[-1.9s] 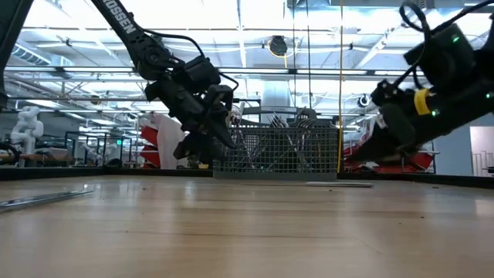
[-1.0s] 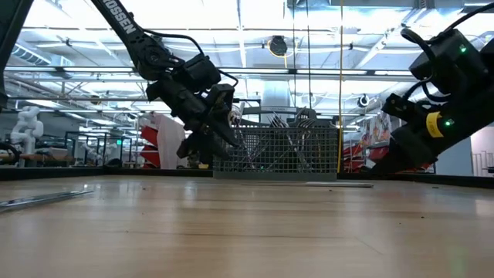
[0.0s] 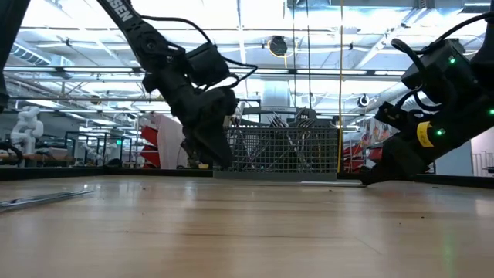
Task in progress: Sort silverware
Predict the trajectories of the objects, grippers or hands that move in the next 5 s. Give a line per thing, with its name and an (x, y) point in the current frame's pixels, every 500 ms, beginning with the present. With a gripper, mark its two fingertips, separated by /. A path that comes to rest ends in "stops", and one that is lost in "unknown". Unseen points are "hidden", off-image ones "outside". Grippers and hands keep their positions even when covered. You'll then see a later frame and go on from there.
silver table knife: (300, 184) (300, 184) (299, 184) (299, 184) (288, 182) (281, 176) (289, 169) (295, 163) (300, 158) (304, 152) (299, 147)
robot's left gripper: (227, 166)/(230, 159) (230, 175)/(235, 173) (238, 187)/(242, 188) (250, 205)/(252, 207) (246, 187)/(247, 189) (253, 174)/(253, 174) (257, 170)/(257, 170) (263, 155)/(263, 155) (271, 146)/(271, 146) (277, 138)/(278, 138) (271, 123)/(274, 124)
robot's right gripper: (368, 188)/(368, 188) (368, 188)/(368, 188) (367, 188)/(367, 188) (367, 188)/(367, 188) (361, 182)/(361, 182) (331, 146)/(331, 145) (293, 151)/(289, 147) (279, 142)/(275, 138) (286, 150)/(283, 147) (291, 154)/(291, 154) (282, 146)/(282, 146)

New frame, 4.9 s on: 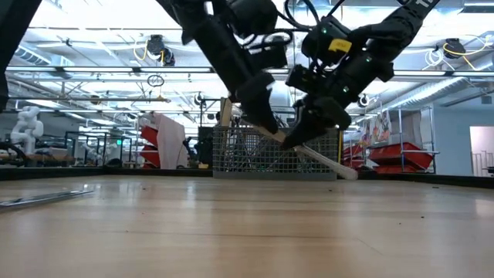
silver table knife: (300, 148) (294, 144) (269, 77) (254, 83) (238, 89) (229, 98) (229, 110) (229, 122) (229, 127) stops
robot's left gripper: (274, 129)/(275, 129) (262, 75)/(269, 74) outside outside outside outside outside (125, 12)/outside (66, 102)/(77, 83) (67, 106)/(61, 71) outside
robot's right gripper: (284, 148)/(284, 148) (278, 142)/(278, 142) (261, 65)/(261, 65) (232, 48)/(232, 48) (224, 79)/(224, 79) (224, 82)/(225, 83) (225, 53)/(228, 56) outside outside outside outside

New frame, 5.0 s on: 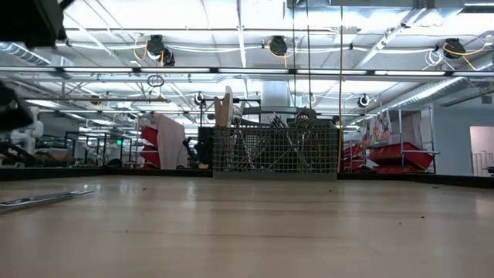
silver table knife: (37, 200) (37, 200) (239, 192) (254, 189) (268, 186) (274, 185) (273, 185) stops
robot's left gripper: outside outside (226, 185)/(227, 183) (270, 100)/(271, 98) (250, 102)/(251, 100) (237, 119)/(237, 118) (230, 134)/(233, 130) (205, 177)/(223, 166) (203, 191)/(225, 180) (220, 201)/(241, 188) (222, 188)/(236, 179)
robot's right gripper: outside outside outside (335, 56)/(334, 61) (321, 131)/(321, 132) (316, 172)/(316, 172) (321, 181)/(321, 181) (325, 185)/(325, 185) (321, 184)/(321, 184) stops

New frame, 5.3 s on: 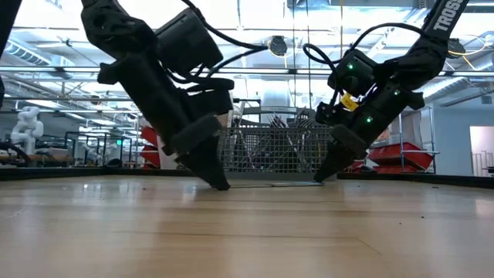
silver table knife: (269, 185) (278, 186) (285, 186) stops
robot's left gripper: (215, 188)/(223, 191) (220, 207)/(226, 215) (223, 211)/(224, 211) (225, 207)/(225, 207) (224, 204)/(225, 204) (201, 161)/(204, 162) (205, 158)/(222, 146) (203, 188)/(226, 170) (218, 204)/(240, 185) (201, 200)/(224, 182) (203, 210)/(227, 191)
robot's right gripper: (317, 181)/(317, 181) (315, 179)/(315, 179) (314, 178)/(314, 178) (329, 165)/(329, 165) (348, 179)/(348, 179) (358, 190)/(358, 190) (351, 186)/(351, 186) (349, 186)/(349, 186) (348, 185)/(348, 185) (347, 184)/(347, 184) (343, 182)/(343, 182)

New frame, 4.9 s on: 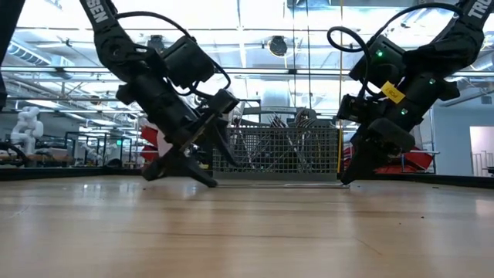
silver table knife: (283, 186) (283, 187) (283, 187) (284, 188) (284, 188) (284, 188) (284, 188) (281, 188) (273, 186) stops
robot's left gripper: (200, 208)/(223, 190) (209, 210)/(226, 194) (205, 212)/(229, 189) (207, 212)/(226, 195) (216, 204)/(217, 204) (216, 205)/(216, 205) (213, 206)/(213, 206) (212, 206)/(212, 206) (213, 202)/(214, 201) (229, 158)/(230, 157) (216, 158)/(215, 159)
robot's right gripper: (343, 182)/(343, 182) (341, 180)/(341, 180) (341, 180)/(341, 180) (331, 171)/(331, 171) (316, 150)/(316, 150) (343, 168)/(343, 168) (338, 173)/(325, 165) (336, 210)/(324, 203) (323, 205)/(322, 205) (319, 200)/(319, 200) (318, 200)/(318, 200)

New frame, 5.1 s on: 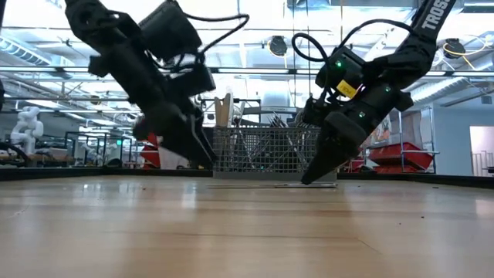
silver table knife: (272, 186) (271, 186) (270, 186) (272, 186) (282, 187) (286, 188) (286, 188) (287, 188) (293, 185) stops
robot's left gripper: (214, 162)/(211, 166) (215, 192)/(211, 206) (216, 211)/(215, 213) (217, 213)/(216, 213) (219, 215)/(219, 215) (223, 212)/(223, 212) (225, 211)/(225, 211) (226, 210)/(226, 210) (226, 138)/(228, 136) (231, 127)/(234, 126) (238, 138)/(240, 136)
robot's right gripper: (317, 199)/(317, 199) (311, 196)/(311, 196) (309, 194)/(309, 194) (312, 172)/(312, 172) (338, 180)/(330, 183) (347, 167)/(336, 176) (334, 213)/(338, 205) (338, 215)/(340, 213) (332, 200)/(333, 200) (326, 172)/(326, 172) (327, 169)/(331, 170)

